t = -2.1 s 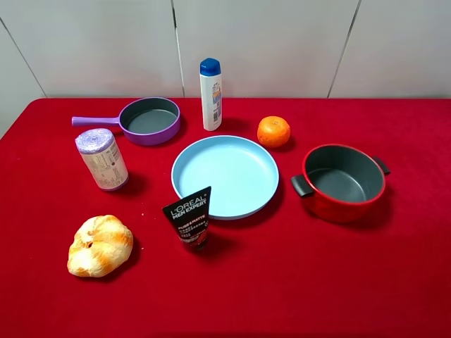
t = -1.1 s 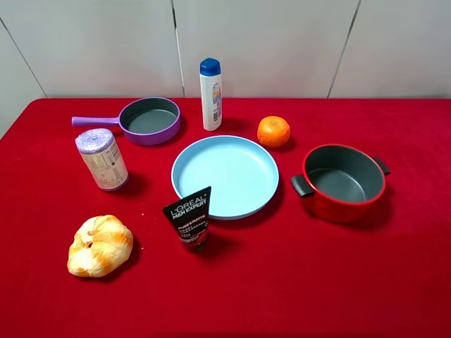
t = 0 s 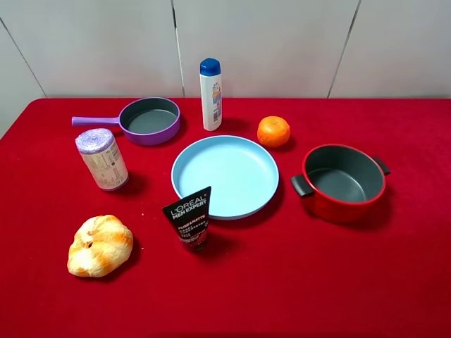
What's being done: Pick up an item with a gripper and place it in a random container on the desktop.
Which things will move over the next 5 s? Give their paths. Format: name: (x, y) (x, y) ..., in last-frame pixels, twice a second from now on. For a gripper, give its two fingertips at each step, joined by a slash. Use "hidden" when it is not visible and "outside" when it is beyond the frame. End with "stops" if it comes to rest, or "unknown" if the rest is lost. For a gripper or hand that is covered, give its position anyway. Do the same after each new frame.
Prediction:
black robot gripper: outside outside outside (443, 137)/(442, 125) (355, 148)/(352, 137) (294, 178)/(290, 169) (250, 182)/(255, 173) (231, 182)/(251, 174) (216, 194)/(236, 185) (200, 209)/(216, 197) (184, 224)/(195, 209)

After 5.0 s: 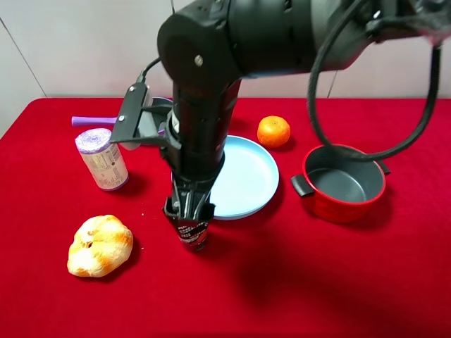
black L'Oreal face wash tube: (190, 218) (190, 218) (190, 218) (190, 218) (190, 218) (190, 218) (190, 218) (191, 213) (193, 199) (208, 173) (237, 135)
black robot gripper: (184, 224)/(195, 209) (187, 238)/(196, 220) (189, 242)/(196, 223) (190, 245)/(195, 225) (188, 247)/(193, 228) (186, 248)/(190, 230) (185, 250)/(190, 231) (186, 247)/(191, 228) (191, 236)/(195, 217) (213, 220)/(215, 199) (254, 167)/(252, 152)

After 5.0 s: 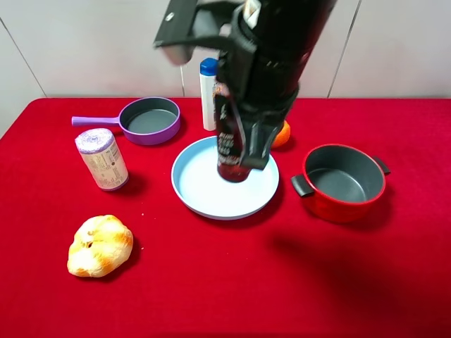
black L'Oreal face wash tube: (237, 135) (287, 127) (337, 118) (371, 110) (370, 118) (356, 132) (342, 146) (336, 155) (334, 158) (333, 161) (333, 163)
black robot gripper: (254, 167)/(252, 152) (305, 153)/(301, 139) (357, 139)/(349, 127) (383, 125)/(378, 117) (376, 129)/(374, 122) (357, 142)/(358, 134) (338, 156)/(342, 147) (330, 165)/(336, 155) (329, 167)/(334, 158) (328, 170)/(333, 161) (326, 172)/(335, 161)

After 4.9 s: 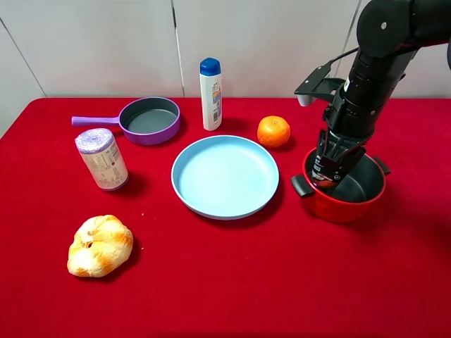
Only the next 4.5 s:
black robot gripper: (327, 170)/(333, 161) (321, 183)/(345, 166) (323, 175)/(345, 160) (336, 158)/(359, 147) (359, 133)/(393, 122) (402, 167)/(414, 154) outside outside outside outside

